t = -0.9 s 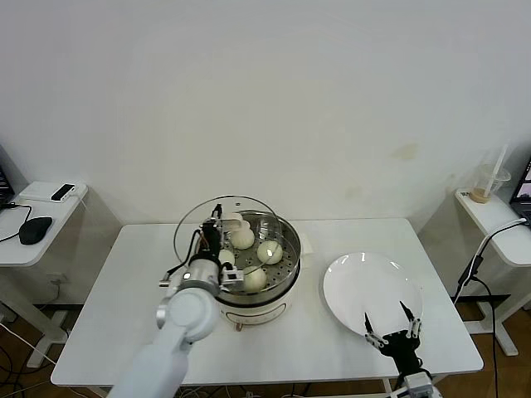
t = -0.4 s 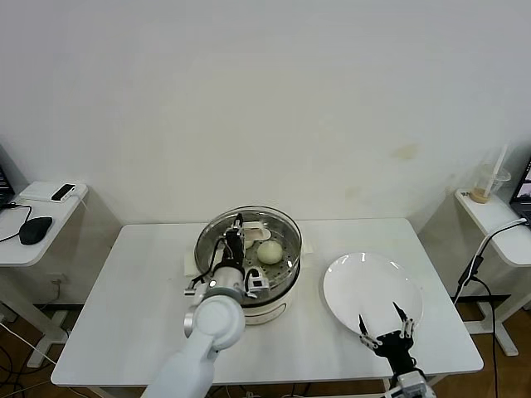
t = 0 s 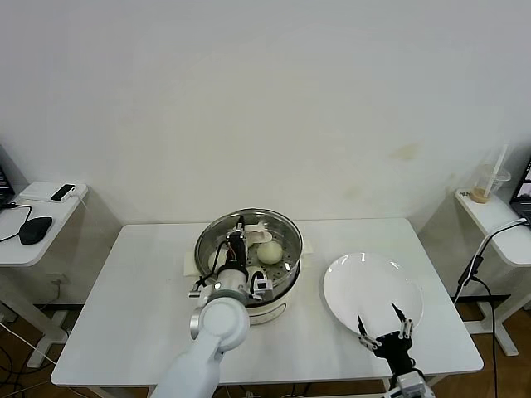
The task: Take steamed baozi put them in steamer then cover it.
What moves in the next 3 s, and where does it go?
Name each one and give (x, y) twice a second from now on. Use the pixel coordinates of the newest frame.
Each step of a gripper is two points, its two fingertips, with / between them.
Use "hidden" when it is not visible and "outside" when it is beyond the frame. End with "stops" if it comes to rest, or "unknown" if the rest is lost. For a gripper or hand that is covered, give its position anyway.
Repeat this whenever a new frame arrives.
robot's left gripper: (242, 217)/(243, 219) (241, 219)/(242, 221) (240, 221)/(241, 223) (241, 218)/(244, 231) (234, 218)/(245, 242) (190, 239)/(224, 257) (136, 299)/(177, 301)
robot's right gripper: (392, 305)/(360, 316) (392, 305)/(359, 317) (391, 305)/(359, 317) (389, 306)/(357, 318) (388, 310)/(356, 322) (387, 314)/(355, 326) (373, 317)/(341, 329)

